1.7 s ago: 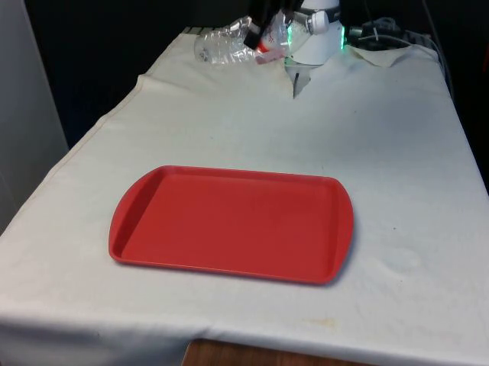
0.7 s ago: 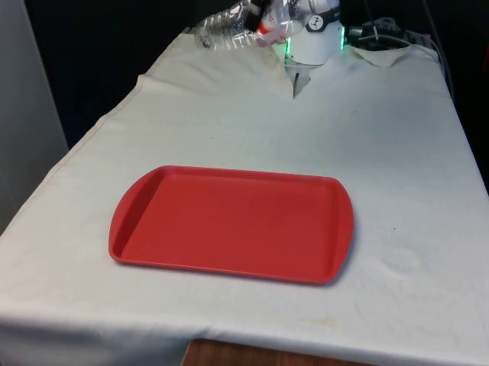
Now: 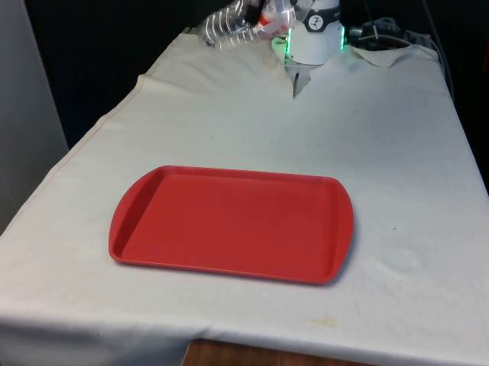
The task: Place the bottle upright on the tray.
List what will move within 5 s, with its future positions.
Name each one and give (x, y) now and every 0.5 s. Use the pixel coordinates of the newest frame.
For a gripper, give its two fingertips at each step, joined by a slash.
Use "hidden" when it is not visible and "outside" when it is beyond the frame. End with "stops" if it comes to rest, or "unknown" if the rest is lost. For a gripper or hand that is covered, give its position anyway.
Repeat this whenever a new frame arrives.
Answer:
clear plastic bottle: (261, 17) (267, 23) (273, 27) (279, 30) (285, 32) (290, 33) (296, 33) (301, 32) (306, 31) (309, 30) (300, 33)
black two-finger gripper: (251, 23)/(265, 20) (258, 28)/(271, 26) (264, 32)/(278, 31) (270, 36)/(285, 35) (275, 38)/(291, 37) (280, 38)/(297, 38) (285, 38)/(302, 38) (290, 37)/(308, 37) (294, 36)/(313, 36) (296, 35)/(316, 35) (288, 38)/(308, 38)

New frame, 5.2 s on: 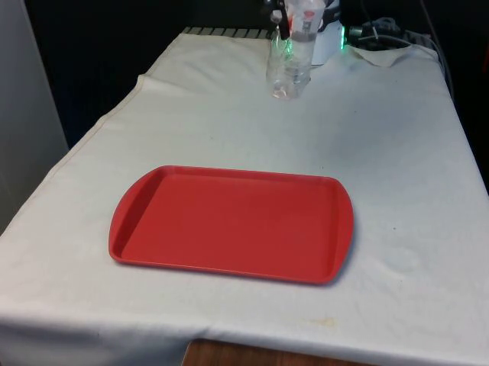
clear plastic bottle: (297, 34) (288, 43) (279, 59) (271, 70) (267, 72) (265, 75) (263, 81) (259, 87) (254, 90) (250, 93) (245, 95)
black two-finger gripper: (285, 39)/(306, 40) (276, 46)/(297, 47) (266, 66)/(289, 68) (257, 77)/(281, 79) (253, 81)/(278, 84) (251, 84)/(276, 88) (250, 90)/(274, 94) (245, 95)/(269, 99) (240, 96)/(264, 100) (236, 97)/(260, 102) (231, 97)/(255, 102)

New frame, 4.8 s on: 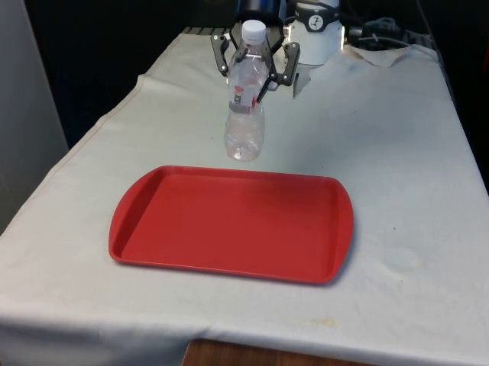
clear plastic bottle: (247, 95) (241, 94) (237, 94) (235, 103) (230, 111) (227, 117) (231, 130) (233, 138) (234, 147) stops
black two-finger gripper: (233, 98)/(258, 102) (228, 95)/(252, 101) (223, 95)/(247, 102) (221, 103)/(244, 110) (216, 111)/(239, 118) (212, 116)/(235, 124) (217, 127)/(239, 136) (218, 135)/(240, 144) (220, 143)/(242, 152) stops

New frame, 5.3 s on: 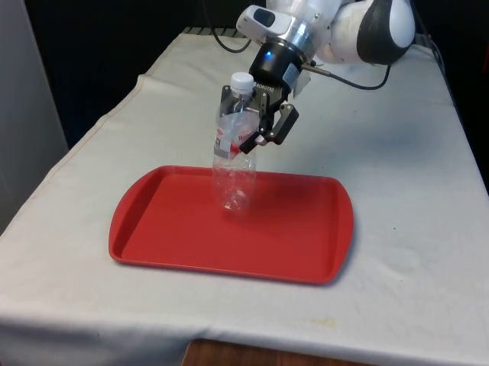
clear plastic bottle: (236, 147) (237, 151) (238, 155) (238, 158) stops
black two-finger gripper: (222, 143)/(244, 151) (222, 147)/(244, 155) (222, 150)/(244, 159) (222, 154)/(244, 162) (222, 154)/(244, 162) (217, 149)/(255, 167) (215, 148)/(260, 167) (216, 147)/(262, 166) (219, 138)/(266, 157) (222, 128)/(270, 145) (225, 118)/(274, 133)

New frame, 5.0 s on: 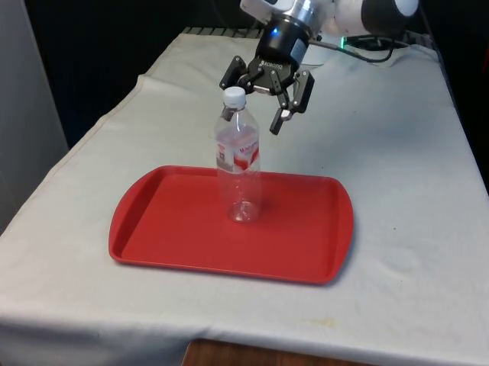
black two-finger gripper: (225, 118)/(274, 133) (226, 109)/(278, 121) (230, 103)/(286, 114) (230, 103)/(287, 114) (231, 95)/(289, 104) (231, 87)/(291, 94) (232, 76)/(293, 80) (234, 68)/(298, 72) (237, 65)/(302, 69) (239, 63)/(305, 66) (244, 63)/(311, 67)

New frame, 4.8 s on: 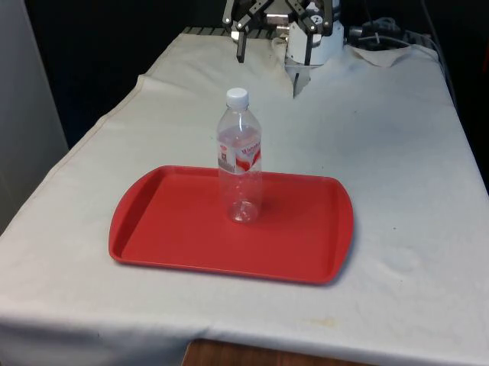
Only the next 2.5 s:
black two-finger gripper: (241, 62)/(307, 65) (250, 64)/(316, 69) (249, 67)/(316, 74) (247, 53)/(314, 62) (245, 42)/(310, 54) (244, 35)/(308, 49)

